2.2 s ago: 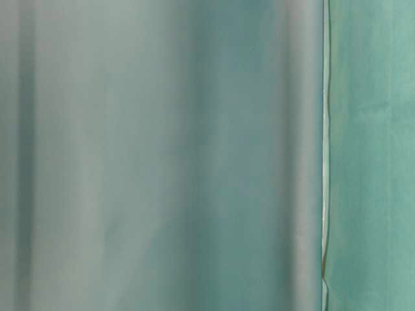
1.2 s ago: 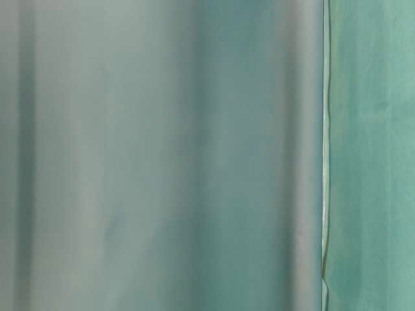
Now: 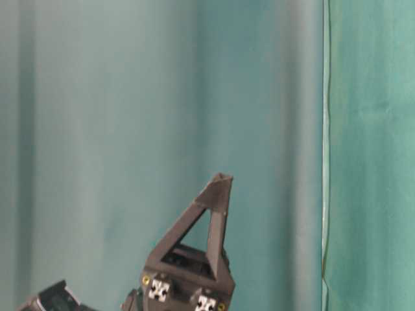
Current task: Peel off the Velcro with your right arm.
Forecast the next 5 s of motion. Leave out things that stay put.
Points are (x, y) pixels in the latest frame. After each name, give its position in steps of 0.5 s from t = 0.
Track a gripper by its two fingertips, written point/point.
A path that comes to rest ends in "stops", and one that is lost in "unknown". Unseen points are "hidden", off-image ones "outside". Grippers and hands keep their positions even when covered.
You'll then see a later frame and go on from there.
black Velcro strap: hidden hidden hidden hidden hidden hidden hidden hidden hidden (258, 161) (190, 165)
left gripper: (226, 176)/(224, 175) (304, 185)/(297, 181) (364, 184)/(345, 181) (414, 170)/(414, 170) (414, 159)/(414, 162) (414, 158)/(414, 161) (414, 166)/(414, 167) (414, 168)/(414, 168) (360, 171)/(358, 169) (273, 177)/(269, 173) (202, 175)/(201, 174)

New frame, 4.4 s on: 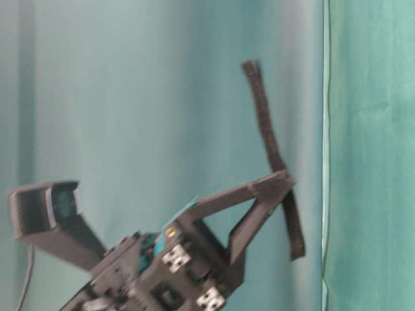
black Velcro strap: (276, 160) (201, 163) (154, 171) (145, 183) (147, 184) (148, 185) (156, 189) (158, 190) (160, 192) (164, 194) (166, 195)
left gripper: (290, 178)/(286, 174) (215, 176)/(212, 173) (157, 173)/(167, 176) (149, 185)/(158, 190) (151, 187)/(161, 191) (152, 187)/(162, 192) (161, 191)/(172, 196) (161, 192)/(172, 196) (164, 193)/(174, 197) (166, 194)/(177, 199) (166, 195)/(177, 200)
right gripper: outside outside (78, 29)/(112, 0) (87, 74)/(122, 50) (88, 92)/(125, 70) (95, 107)/(134, 86) (95, 107)/(133, 88) (105, 112)/(146, 90) (109, 115)/(149, 93) (122, 117)/(139, 107) (134, 122)/(144, 117)

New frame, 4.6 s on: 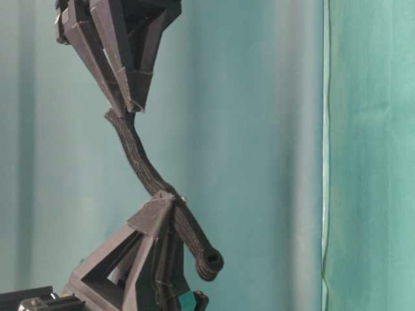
black Velcro strap: (165, 194) (166, 195) (168, 196) (169, 197) (171, 197) (175, 197) (183, 202) (191, 211) (195, 215) (198, 218) (199, 222)
left gripper: (167, 194)/(178, 200) (166, 195)/(177, 200) (166, 195)/(177, 200) (166, 195)/(177, 200) (166, 195)/(177, 200) (165, 195)/(177, 200) (168, 196)/(179, 200) (173, 199)/(185, 203) (174, 201)/(186, 205) (173, 201)/(186, 205) (176, 216)/(189, 220)
right gripper: (125, 117)/(136, 110) (136, 123)/(145, 119) (146, 130)/(154, 127) (162, 152)/(170, 150) (187, 180)/(195, 176) (219, 195)/(229, 191) (249, 212)/(260, 207) (273, 230)/(283, 223) (292, 224)/(302, 217) (310, 215)/(321, 207) (309, 192)/(327, 178)

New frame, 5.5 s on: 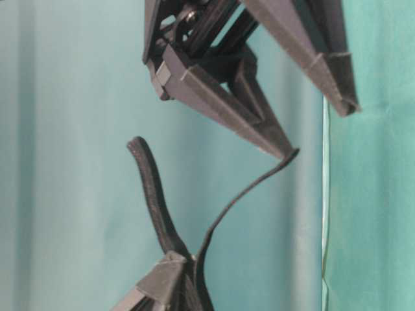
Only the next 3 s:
black Velcro strap: (192, 238) (180, 252) (184, 265) (236, 250) (252, 248) (364, 227) hidden
left gripper: (176, 255)/(190, 260) (184, 281)/(195, 286) (192, 298)/(202, 302) (241, 278)/(250, 281) (257, 276)/(264, 277) (370, 251)/(363, 246) (400, 248)/(378, 238)
right gripper: (289, 156)/(350, 111) (248, 120)/(304, 72) (227, 89)/(270, 48) (202, 76)/(220, 52) (205, 67)/(216, 47) (217, 56)/(230, 34) (220, 54)/(233, 32)

